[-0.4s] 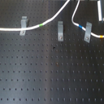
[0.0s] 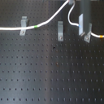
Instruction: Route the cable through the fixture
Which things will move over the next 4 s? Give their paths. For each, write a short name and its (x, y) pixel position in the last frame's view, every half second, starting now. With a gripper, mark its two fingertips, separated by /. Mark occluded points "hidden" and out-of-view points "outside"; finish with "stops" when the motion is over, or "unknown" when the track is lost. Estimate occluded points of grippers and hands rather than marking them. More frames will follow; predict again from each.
white cable with colored bands: (56, 13) (54, 12) (53, 11) (52, 10) (51, 9) (51, 9) (51, 11) (52, 17) (53, 22)
robot gripper: (71, 4)/(72, 3) (64, 8)/(65, 7) (57, 12)/(58, 10) (54, 14)/(55, 12) (52, 14)/(53, 12) (51, 14)/(52, 12) (51, 16)/(52, 14) (52, 22)/(54, 20) (53, 26)/(55, 25)

